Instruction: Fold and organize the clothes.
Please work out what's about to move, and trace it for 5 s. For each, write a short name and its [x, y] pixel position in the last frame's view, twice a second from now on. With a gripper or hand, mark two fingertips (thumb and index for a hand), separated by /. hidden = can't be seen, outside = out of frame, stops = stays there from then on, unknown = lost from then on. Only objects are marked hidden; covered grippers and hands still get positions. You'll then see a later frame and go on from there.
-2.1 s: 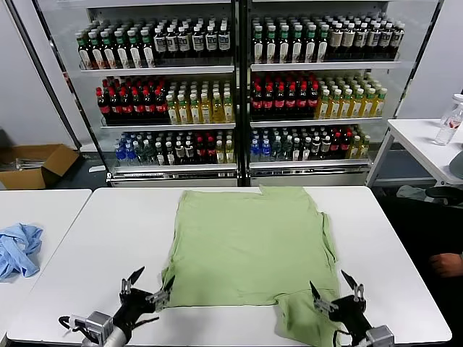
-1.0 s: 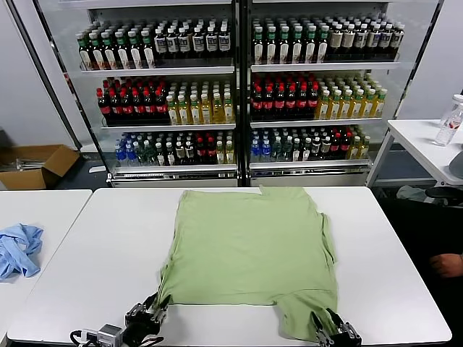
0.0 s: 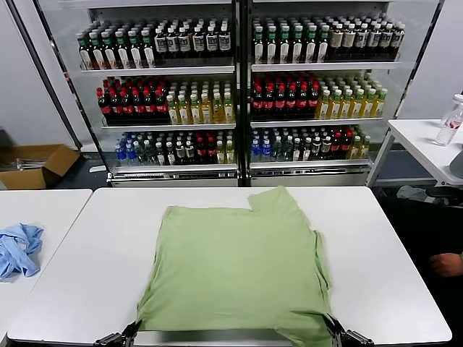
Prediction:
light green polo shirt: [239, 272] [237, 256] [238, 247] [239, 246] [239, 246] [239, 246] [240, 252] [237, 270] [236, 277] stops
robot's left gripper: [134, 317]/[136, 318] [139, 272]/[140, 273] [151, 257]/[153, 257] [150, 248]/[161, 251] [138, 267]/[165, 274] [147, 278]/[160, 281] [151, 285]/[153, 285] [137, 310]/[138, 310] [125, 289]/[142, 296] [133, 248]/[161, 260] [144, 232]/[168, 240]
robot's right gripper: [327, 302]/[324, 303] [323, 261]/[320, 261] [310, 256]/[307, 256] [320, 253]/[304, 257] [327, 274]/[299, 279] [318, 281]/[305, 283] [319, 290]/[316, 291] [322, 310]/[317, 311] [335, 287]/[310, 294] [319, 232]/[290, 238] [297, 204]/[272, 208]

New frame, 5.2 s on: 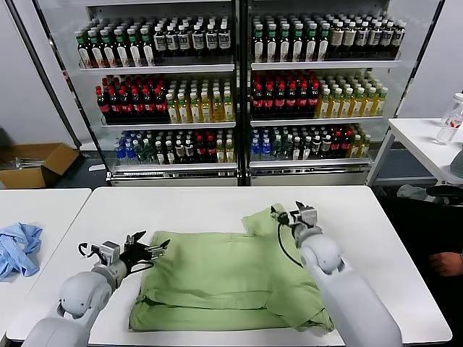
light green polo shirt: [233, 278] [231, 279] [229, 279] [229, 277] [230, 278] [231, 285] [231, 292] [231, 293] [232, 293] [233, 293] [213, 291]
robot's left gripper: [144, 231]/[167, 238] [143, 227]/[165, 233] [152, 230]/[165, 233] [157, 229]/[158, 229] [155, 236]/[156, 237] [150, 258]/[152, 259] [146, 273]/[148, 273] [138, 267]/[152, 272] [127, 280]/[155, 283] [138, 291]/[148, 290] [126, 277]/[128, 277]
robot's right gripper: [294, 201]/[270, 204] [285, 204]/[263, 207] [281, 208]/[270, 210] [281, 204]/[279, 204] [296, 219]/[294, 220] [317, 241]/[315, 241] [321, 272]/[319, 272] [336, 268]/[318, 271] [346, 273]/[313, 277] stops

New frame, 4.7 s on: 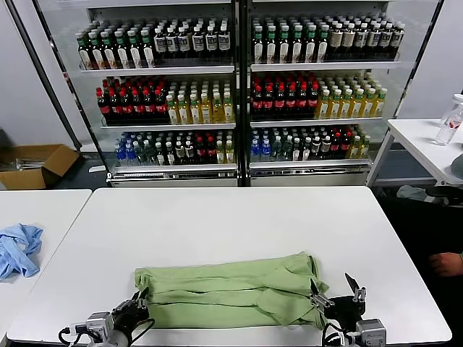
light green polo shirt: [233, 293] [198, 289] [170, 285] [190, 287] [197, 287] [199, 287] [200, 287] [199, 287] [178, 280] [124, 263] [146, 258]
robot's left gripper: [143, 291]/[146, 290] [89, 264]/[91, 264] [122, 255]/[124, 256] [198, 264]/[200, 264] [213, 256]/[227, 257] [143, 265]/[172, 265] [145, 278]/[172, 277] [160, 279]/[171, 278] [144, 260]/[146, 260] [75, 224]/[78, 223] [178, 247]/[180, 247]

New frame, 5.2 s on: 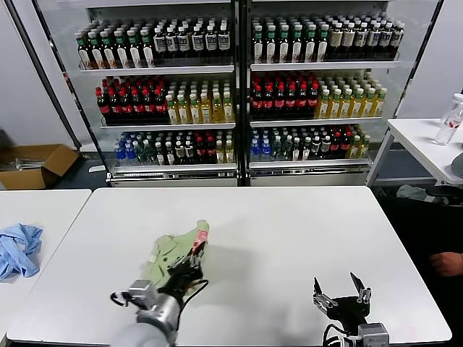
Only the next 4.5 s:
light green polo shirt: [175, 259] [199, 264] [203, 265] [203, 265] [210, 263] [218, 260] [244, 257] stops
human hand: [430, 258]/[433, 263] [430, 258]/[433, 263] [430, 258]/[433, 263] [430, 258]/[433, 263] [430, 257]/[433, 263] [430, 257]/[433, 262] [430, 257]/[433, 262] [430, 256]/[433, 262] [430, 251]/[433, 258] [433, 223]/[432, 229]
robot's left gripper: [200, 243]/[202, 243] [213, 233]/[224, 232] [138, 223]/[169, 226] [116, 222]/[149, 227] [110, 221]/[143, 226] [118, 221]/[150, 227] [135, 210]/[166, 222] [133, 202]/[165, 214] [129, 208]/[161, 216] [126, 208]/[157, 215]
robot's right gripper: [350, 274]/[316, 278] [348, 264]/[314, 268] [303, 253]/[273, 257] [263, 261]/[237, 265] [243, 265]/[231, 267] [253, 251]/[251, 251] [287, 251]/[280, 252] [316, 227]/[290, 233] [329, 210]/[299, 218] [340, 203]/[309, 212]

